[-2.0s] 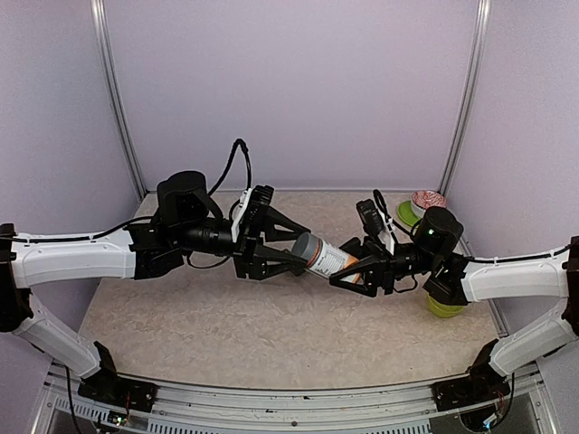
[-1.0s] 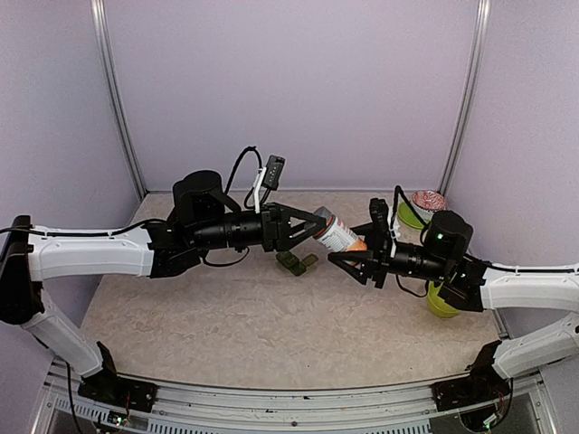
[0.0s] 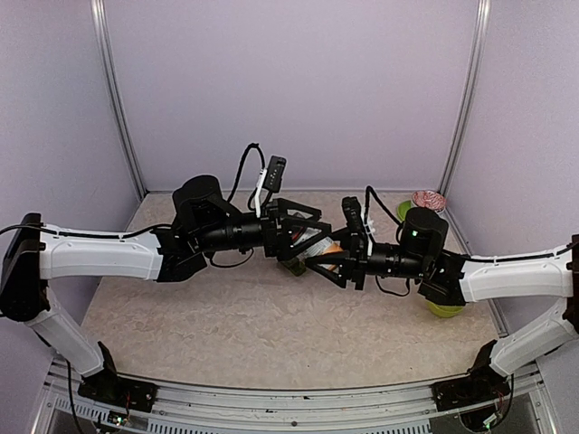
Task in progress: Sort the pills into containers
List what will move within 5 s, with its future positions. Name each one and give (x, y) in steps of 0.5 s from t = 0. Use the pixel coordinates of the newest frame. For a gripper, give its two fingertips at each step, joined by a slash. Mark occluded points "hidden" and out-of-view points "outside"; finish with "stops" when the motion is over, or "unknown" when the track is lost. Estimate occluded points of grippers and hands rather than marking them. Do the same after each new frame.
pill bottle with white and orange label: (318, 243) (321, 240) (329, 233) (328, 238) (326, 242) (331, 237) (323, 247) (326, 243) (328, 240) stops
grey bottle cap: (298, 224) (302, 219) (309, 213) (307, 217) (304, 222) (311, 216) (301, 227) (305, 222) (307, 219) stops
robot's left gripper: (321, 214)/(330, 229) (321, 211)/(330, 228) (319, 211)/(329, 228) (317, 207)/(324, 226) (317, 208)/(325, 228) (315, 210)/(324, 229) (315, 211)/(324, 231) (316, 213)/(323, 231) (314, 213)/(321, 228) (312, 214)/(317, 227) (309, 210)/(317, 228)
robot's right gripper: (306, 261)/(311, 244) (310, 255)/(316, 239) (317, 249)/(323, 233) (308, 267)/(312, 250) (314, 258)/(320, 241) (320, 250)/(327, 234) (315, 264)/(319, 246) (311, 263)/(315, 246) (317, 255)/(323, 238) stops

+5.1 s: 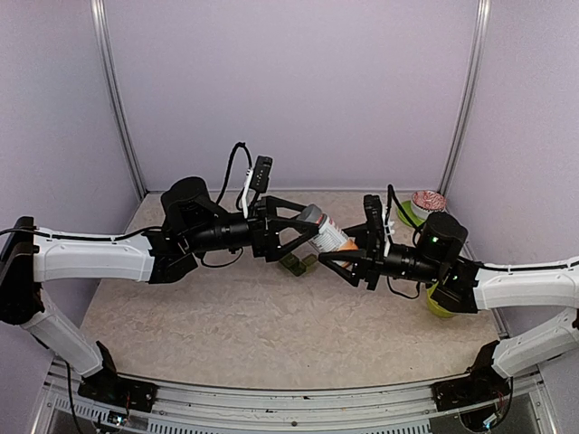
pill bottle with white and orange label: (332, 238) (325, 245) (322, 247) (326, 241) (326, 241) (328, 243) (330, 242) (332, 241) (340, 240) (344, 243) (344, 244)
grey bottle cap: (309, 217) (302, 223) (301, 225) (305, 221) (304, 221) (305, 223) (305, 221) (292, 203) (258, 205) (238, 241) (232, 266)
robot's left gripper: (309, 210)/(317, 228) (310, 210)/(317, 228) (312, 213)/(317, 228) (311, 214)/(316, 227) (309, 215)/(314, 223) (307, 218)/(315, 223) (306, 221)/(316, 222) (297, 201)/(309, 200) (253, 204)/(268, 203) (229, 236)/(246, 235) (224, 264)/(241, 265)
robot's right gripper: (321, 255)/(325, 237) (312, 265)/(316, 249) (313, 261)/(318, 244) (315, 257)/(321, 240) (316, 257)/(321, 239) (317, 258)/(325, 239) (319, 258)/(328, 238) (320, 256)/(330, 236) (330, 257)/(340, 236) (334, 260)/(342, 240) (334, 261)/(343, 241)

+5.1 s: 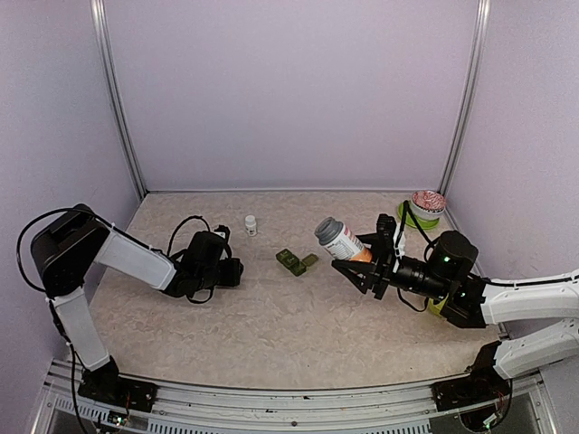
pill bottle with white and orange label: (344, 244) (344, 244) (338, 252) (329, 262) (325, 265) (322, 260) (325, 257) stops
robot's left gripper: (223, 266)/(241, 267) (221, 265)/(245, 267) (234, 240)/(265, 242) (254, 225)/(281, 230) (266, 241)/(289, 250) (277, 239)/(294, 251) (283, 243)/(298, 256) (288, 248)/(303, 261) (282, 252)/(298, 263) (284, 249)/(300, 258) (286, 250)/(303, 259)
robot's right gripper: (334, 261)/(343, 241) (334, 261)/(343, 241) (329, 267)/(338, 249) (321, 280)/(331, 265) (318, 279)/(329, 267) (315, 274)/(326, 263) (315, 271)/(327, 260) stops

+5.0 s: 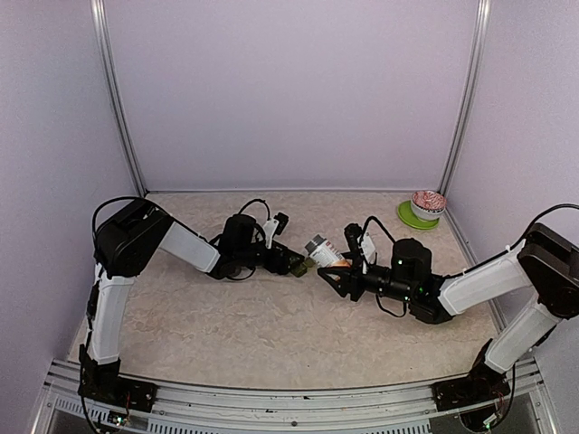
pill bottle with white and orange label: (328, 256) (330, 257) (332, 256) (334, 261) (333, 276) (333, 286) (330, 291) (327, 296) stops
green pill organizer: (294, 265) (295, 266) (298, 270) (298, 277) (301, 286) stops
robot's left gripper: (286, 250)/(303, 259) (286, 255)/(300, 263) (288, 258)/(300, 266) (289, 265)/(301, 273) (294, 275)/(306, 284) stops
robot's right gripper: (320, 270)/(331, 259) (321, 270)/(332, 259) (324, 270)/(335, 259) (327, 275)/(337, 263) (325, 290)/(335, 278) (327, 305)/(337, 293) (324, 310)/(333, 299) stops

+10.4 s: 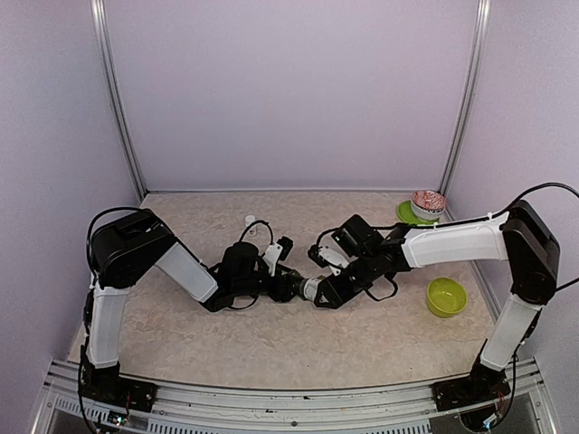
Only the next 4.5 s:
pill bottle with white and orange label: (316, 290) (315, 289) (316, 288) (316, 288) (315, 289) (318, 290) (322, 291) (324, 290) (330, 286) (340, 285)
robot's right gripper: (317, 304)/(330, 296) (316, 302)/(330, 294) (318, 301)/(331, 292) (318, 301)/(331, 292) (315, 303)/(328, 294) (318, 303)/(330, 294) (320, 306)/(333, 296) (319, 305)/(331, 295) (322, 301)/(332, 289) (333, 301)/(342, 287)

